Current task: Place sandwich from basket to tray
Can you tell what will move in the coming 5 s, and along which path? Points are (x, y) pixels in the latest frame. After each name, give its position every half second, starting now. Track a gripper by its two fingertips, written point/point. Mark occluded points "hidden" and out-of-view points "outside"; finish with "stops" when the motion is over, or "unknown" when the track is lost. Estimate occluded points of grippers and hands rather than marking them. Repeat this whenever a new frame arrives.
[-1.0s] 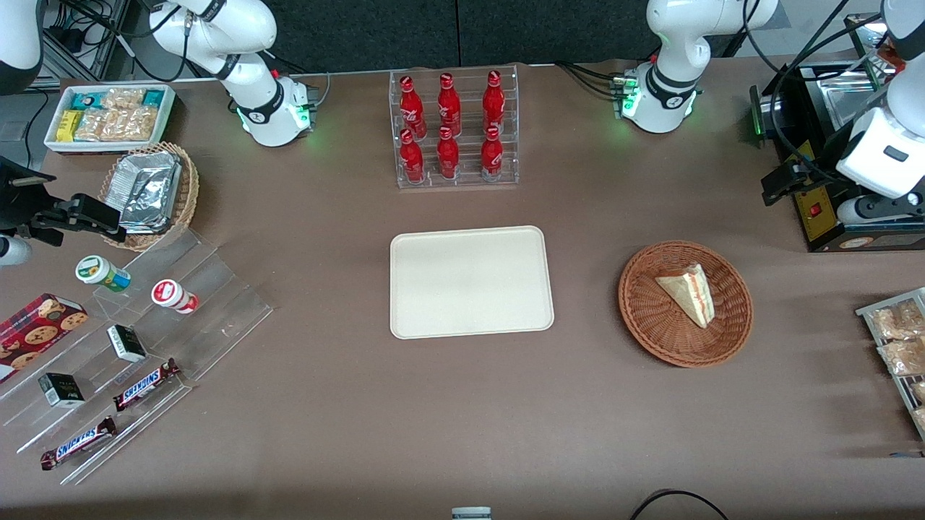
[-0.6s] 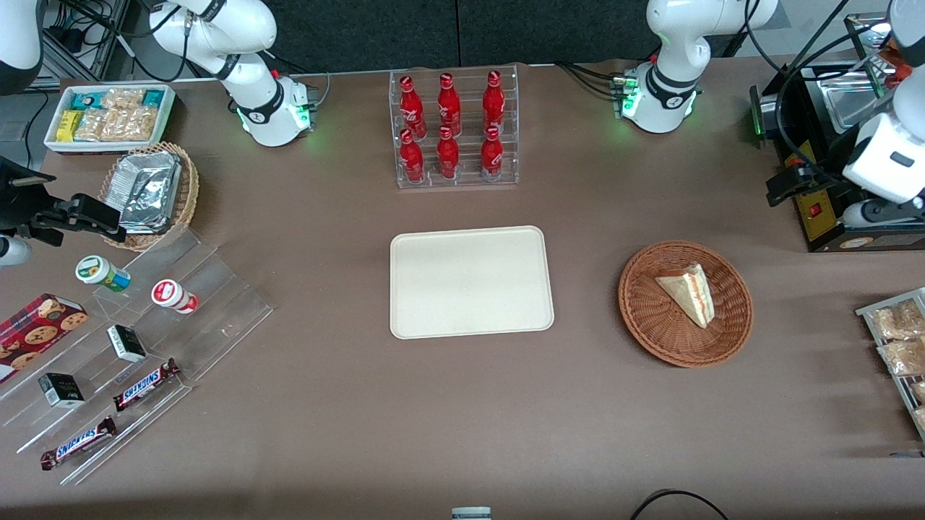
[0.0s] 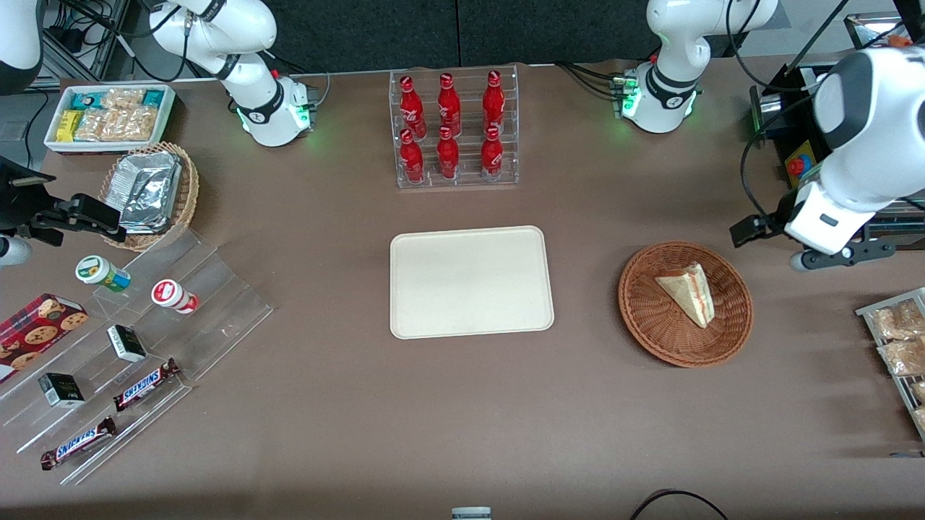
triangular sandwich: (689, 293) (689, 293) (689, 293) (689, 293) (689, 293) (691, 294) (692, 295) (687, 303) (619, 302) (545, 299) (512, 291)
gripper: (738, 242)/(787, 233) (720, 268)/(760, 252) (709, 281)/(743, 260) (688, 293)/(719, 270) (681, 293)/(710, 270) (679, 288)/(699, 272) (688, 284)/(695, 277) (691, 291)/(696, 287) (616, 282)/(622, 280) (538, 280)/(545, 279) (492, 270)/(498, 270)

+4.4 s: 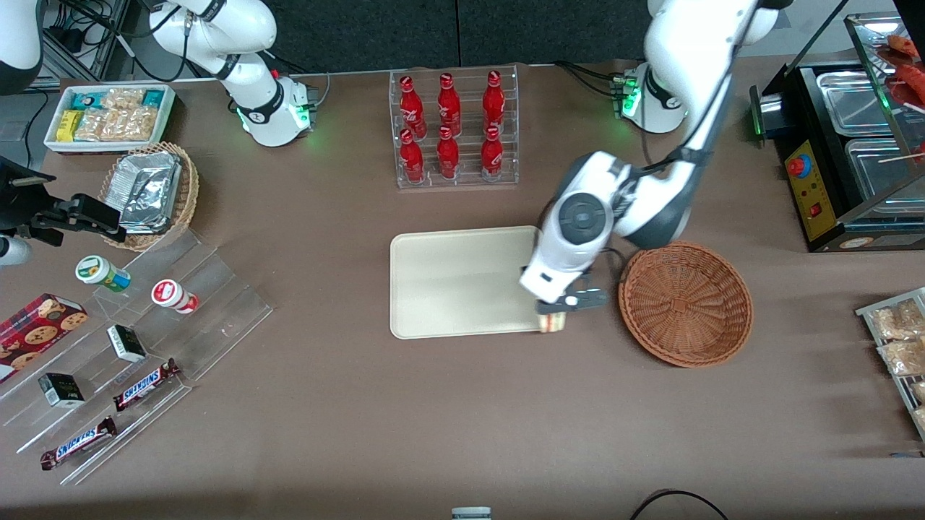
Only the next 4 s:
triangular sandwich: (551, 300) (517, 293) (484, 285) (476, 282) stops
gripper: (550, 281)/(556, 279) (496, 271)/(503, 270) (478, 268)/(484, 267) (473, 267)/(484, 265) (460, 269)/(497, 264) (492, 286)/(531, 276) (553, 310)/(595, 297) (625, 297)/(669, 287) (699, 234)/(749, 238)

